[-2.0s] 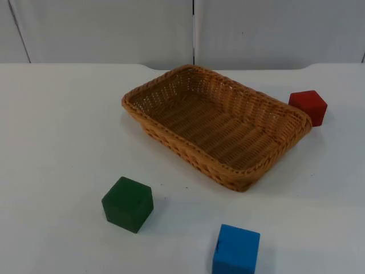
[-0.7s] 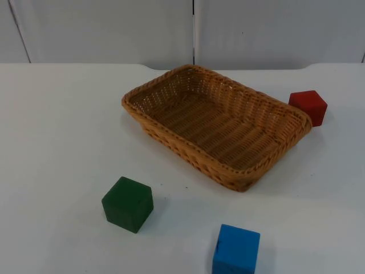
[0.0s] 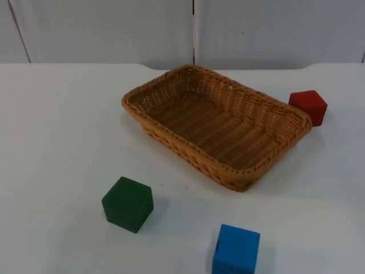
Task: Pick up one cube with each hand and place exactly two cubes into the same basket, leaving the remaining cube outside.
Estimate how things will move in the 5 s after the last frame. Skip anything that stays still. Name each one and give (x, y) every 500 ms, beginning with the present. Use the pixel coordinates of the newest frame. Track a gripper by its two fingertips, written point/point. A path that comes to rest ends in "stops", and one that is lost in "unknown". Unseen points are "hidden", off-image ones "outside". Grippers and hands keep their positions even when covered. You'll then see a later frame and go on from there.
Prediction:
robot's left gripper: outside outside outside outside outside (0, 95)/(58, 101) (50, 135)/(102, 146) (78, 141)/(128, 153) (91, 175)/(140, 188) (91, 185)/(138, 199) (93, 181)/(140, 195)
robot's right gripper: outside outside outside outside outside (343, 24)/outside (320, 62)/(364, 58) (308, 75)/(350, 71) (292, 88)/(331, 85) (289, 109)/(326, 106) (287, 109)/(325, 106)

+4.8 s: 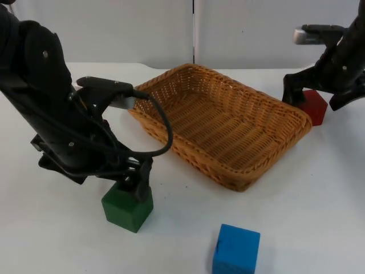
green cube: (128, 204) (127, 204) (122, 202) (114, 157) (105, 110) (104, 99) (105, 91) (98, 67) (113, 63) (147, 69) (165, 86)
red cube: (308, 108) (308, 108) (308, 108) (319, 76) (337, 21) (340, 12) (339, 12) (329, 17) (297, 33) (278, 77) (251, 98)
robot's left gripper: (92, 181)/(140, 195) (93, 190)/(140, 204) (94, 197)/(138, 210) (102, 176)/(128, 184) (93, 103)/(122, 112) (92, 101)/(121, 110) (94, 94)/(123, 103) (81, 64)/(110, 69) (104, 63)/(131, 67) (140, 69)/(164, 72) (157, 88)/(179, 89)
robot's right gripper: (288, 111)/(325, 108) (287, 108)/(324, 105) (288, 107)/(323, 104) (301, 94)/(321, 91) (324, 9)/(347, 6) (326, 7)/(349, 4) (323, 6)/(347, 4) (316, 11)/(340, 9) (278, 30)/(300, 25) (261, 77)/(281, 73) (235, 96)/(254, 89)

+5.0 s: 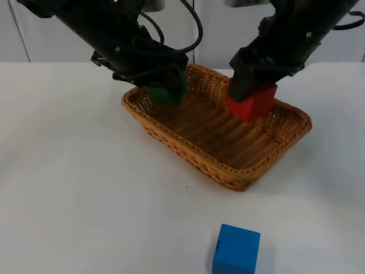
green cube: (165, 86) (169, 98) (174, 109) (180, 115) (183, 119) stops
red cube: (251, 98) (247, 116) (243, 131) (241, 134) stops
robot's left gripper: (157, 88)/(179, 89) (164, 100)/(185, 102) (165, 107)/(186, 108) (161, 106)/(192, 108) (160, 58)/(194, 59) outside outside outside outside outside (12, 22)/(62, 38)
robot's right gripper: (235, 96)/(254, 89) (232, 111)/(249, 103) (228, 132)/(246, 124) (226, 133)/(248, 124) (230, 58)/(255, 48) outside outside outside outside outside outside

